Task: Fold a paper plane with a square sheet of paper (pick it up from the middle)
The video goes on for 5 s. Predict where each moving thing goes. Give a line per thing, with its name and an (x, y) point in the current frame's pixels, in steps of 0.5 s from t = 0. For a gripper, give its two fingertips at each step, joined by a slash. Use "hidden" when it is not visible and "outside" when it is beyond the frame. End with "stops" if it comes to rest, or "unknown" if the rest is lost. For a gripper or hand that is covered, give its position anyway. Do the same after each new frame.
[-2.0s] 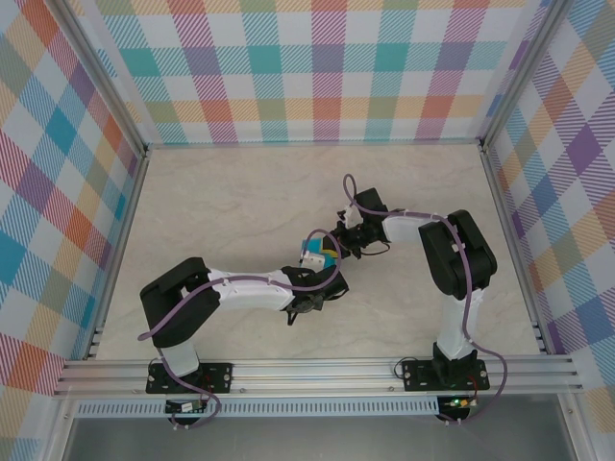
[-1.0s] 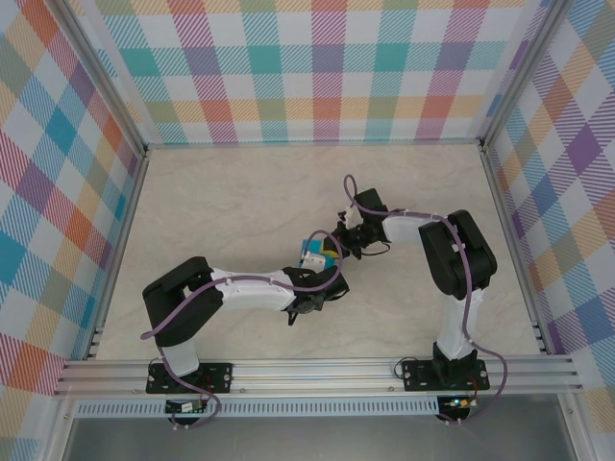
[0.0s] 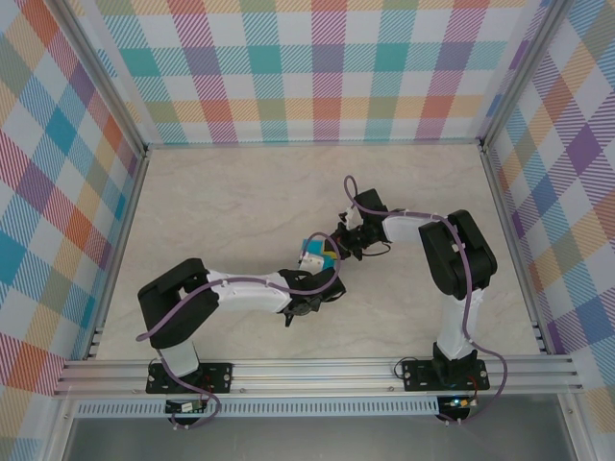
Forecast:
robot's left gripper: (297, 285)/(307, 288) (299, 283)/(310, 286) (299, 284)/(309, 287) (299, 287)/(304, 289) (302, 288)/(304, 289) stops
robot's right gripper: (322, 254)/(322, 254) (322, 254)/(322, 254) (322, 254)/(322, 254) (322, 254)/(322, 254) (323, 252)/(328, 256) (344, 241)/(351, 246) (340, 255)/(341, 256) (338, 251)/(340, 252) (335, 251)/(337, 252) (325, 258)/(327, 259) (312, 256)/(313, 257)

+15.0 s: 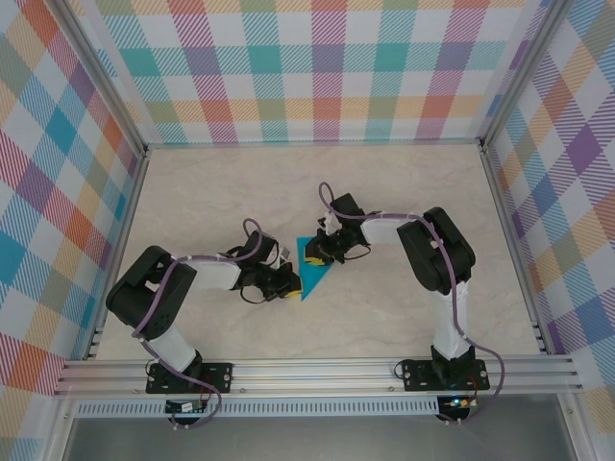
robot's left gripper: (302, 291)/(302, 291) (303, 292)/(303, 292) (303, 296)/(306, 295) (305, 297)/(306, 297) (296, 294)/(299, 293) (309, 279)/(311, 277) (309, 290)/(311, 288) (304, 304)/(307, 302) (303, 287)/(306, 285) (312, 283)/(315, 280) (313, 288)/(316, 286)

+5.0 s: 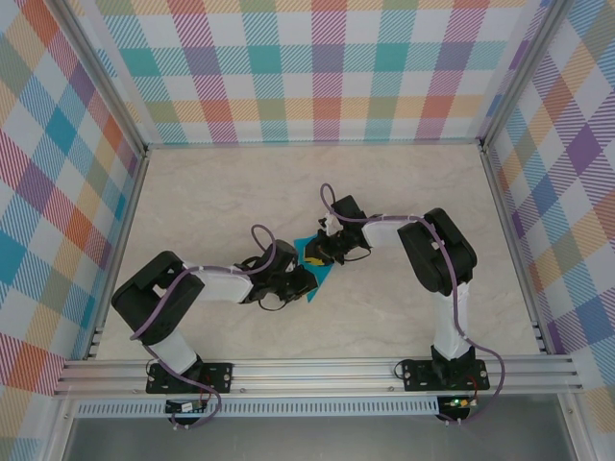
robot's left gripper: (313, 289)/(316, 287) (310, 298)/(314, 296) (289, 304)/(293, 302) (291, 286)/(297, 282) (305, 281)/(309, 278) (309, 287)/(313, 285) (307, 291)/(308, 291) stops
robot's right gripper: (304, 262)/(307, 264) (305, 263)/(307, 264) (305, 263)/(307, 265) (302, 260)/(305, 262) (303, 265)/(307, 266) (303, 265)/(307, 267) (308, 263)/(313, 265) (307, 262)/(308, 262) (309, 269)/(310, 269) (320, 247)/(322, 248) (332, 229)/(335, 231)

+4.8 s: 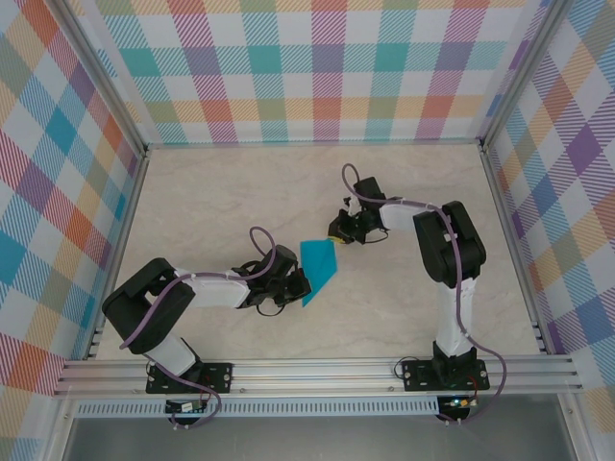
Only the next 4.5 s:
robot's left gripper: (308, 292)/(308, 292) (308, 292)/(308, 292) (308, 291)/(308, 291) (308, 292)/(308, 292) (308, 292)/(308, 292) (308, 292)/(308, 292) (308, 293)/(309, 292) (297, 312)/(299, 312) (279, 307)/(286, 305) (291, 278)/(304, 274)
robot's right gripper: (329, 236)/(331, 237) (324, 232)/(327, 234) (304, 264)/(307, 265) (311, 258)/(314, 259) (328, 230)/(333, 232) (308, 261)/(311, 262) (312, 266)/(313, 267) (312, 266)/(313, 267) (312, 259)/(321, 262) (334, 264)/(344, 271)

